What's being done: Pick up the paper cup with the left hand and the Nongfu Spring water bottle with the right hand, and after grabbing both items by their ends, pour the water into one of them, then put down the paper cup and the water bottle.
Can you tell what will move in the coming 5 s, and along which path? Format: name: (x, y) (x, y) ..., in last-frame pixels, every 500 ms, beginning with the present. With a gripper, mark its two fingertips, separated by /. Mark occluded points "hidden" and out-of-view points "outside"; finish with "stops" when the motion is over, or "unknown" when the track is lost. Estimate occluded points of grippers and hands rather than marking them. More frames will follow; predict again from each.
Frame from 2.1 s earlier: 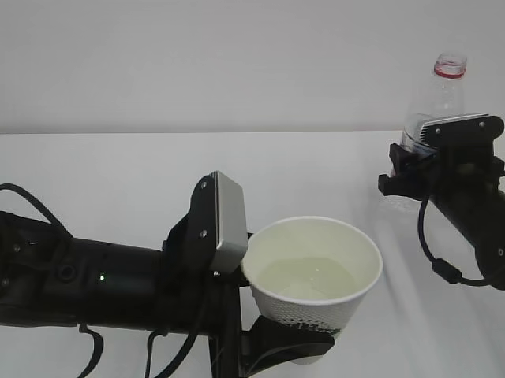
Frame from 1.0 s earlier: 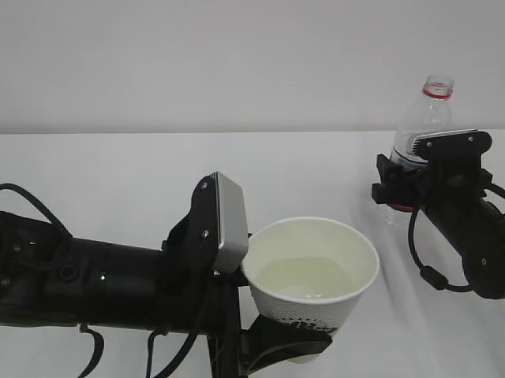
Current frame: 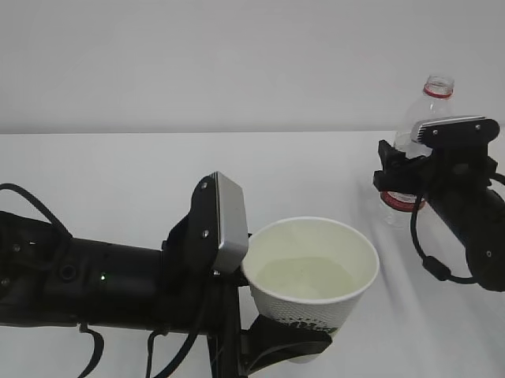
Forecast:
white paper cup with green logo: (309, 282) (309, 282) (309, 282) (309, 280) (308, 278) (307, 272) (306, 266) (298, 241) (281, 210) (248, 183) (205, 158)
robot's left gripper: (310, 283)/(325, 336) (310, 283)/(325, 336) (310, 283)/(325, 336) (310, 283)/(325, 336) (310, 281)/(325, 333) (309, 276)/(326, 327) (308, 269)/(327, 317) (301, 245)/(323, 288) (286, 215)/(312, 251) (249, 190)/(274, 218) (208, 166)/(234, 188)
robot's right gripper: (383, 153)/(427, 147) (391, 124)/(436, 118) (395, 113)/(442, 107) (410, 116)/(460, 109) (429, 117)/(483, 109) (443, 126)/(499, 117) (453, 142)/outside (456, 153)/outside stops

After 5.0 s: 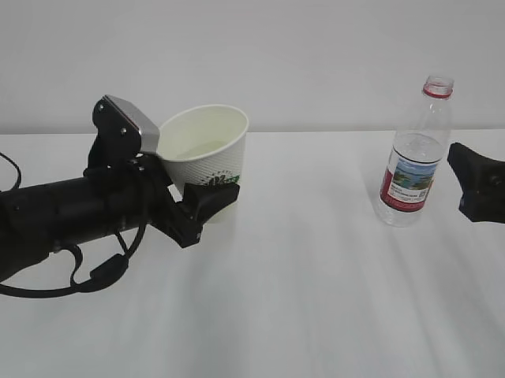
white paper cup with green logo: (205, 158) (160, 140) (116, 129) (71, 117) (49, 117) (39, 123) (27, 127) (22, 132) (27, 146) (35, 156) (36, 162)
robot's left gripper: (208, 166)/(234, 188) (162, 148)/(188, 164) (111, 135)/(140, 147) (73, 127)/(104, 134) (36, 124)/(68, 128) (34, 136)/(66, 140) (28, 140)/(60, 141) (23, 149)/(55, 149) (26, 156)/(58, 155) (34, 167)/(64, 166) (34, 174)/(65, 172)
robot's right gripper: (455, 156)/outside (455, 156)/outside (455, 156)/outside (455, 157)/outside (455, 157)/outside (455, 158)/outside (455, 159)/outside (454, 162)/outside (452, 169)/outside stops

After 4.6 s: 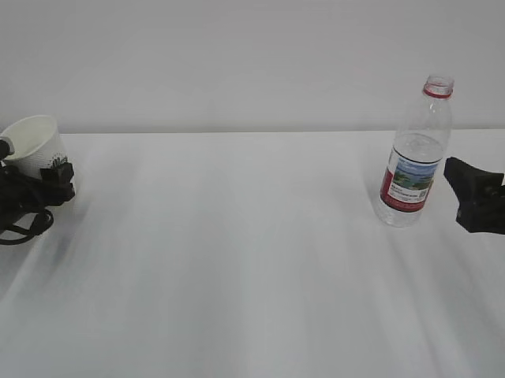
robot's left gripper: (34, 169)/(65, 168) (34, 174)/(65, 172) (26, 180)/(69, 177) (19, 178)/(64, 176) (6, 182)/(53, 179) outside/(32, 167) outside/(13, 110) outside outside outside outside
robot's right gripper: (451, 171)/(503, 162) (451, 171)/(503, 162) (451, 171)/(503, 162) (451, 171)/(503, 162) (451, 171)/(503, 162) (452, 167)/outside (458, 150)/outside (461, 140)/outside (481, 118)/outside (503, 113)/outside outside

